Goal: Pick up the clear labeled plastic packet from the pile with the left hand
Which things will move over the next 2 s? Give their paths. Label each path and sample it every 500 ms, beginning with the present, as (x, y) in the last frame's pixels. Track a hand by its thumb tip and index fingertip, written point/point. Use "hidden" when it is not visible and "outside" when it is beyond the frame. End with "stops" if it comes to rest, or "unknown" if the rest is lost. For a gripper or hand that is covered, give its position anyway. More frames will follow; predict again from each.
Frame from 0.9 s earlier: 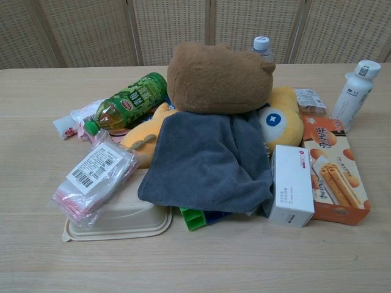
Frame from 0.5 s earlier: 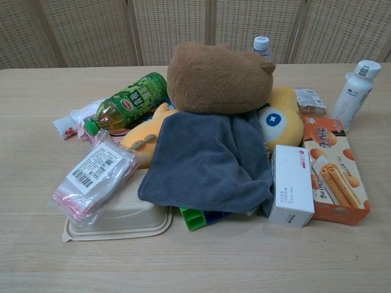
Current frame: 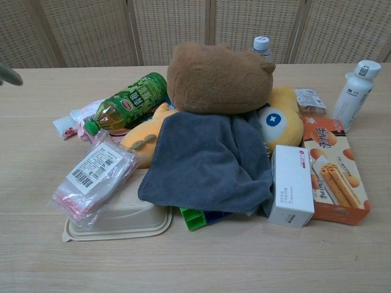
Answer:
clear plastic packet with barcode label: (96, 178) (96, 179) (96, 179) (85, 157) (67, 124)
left robot hand: (0, 159)/(22, 83) (35, 201)/(82, 123) (62, 217)/(115, 154) (70, 183)/(104, 144) (64, 134)/(74, 106)

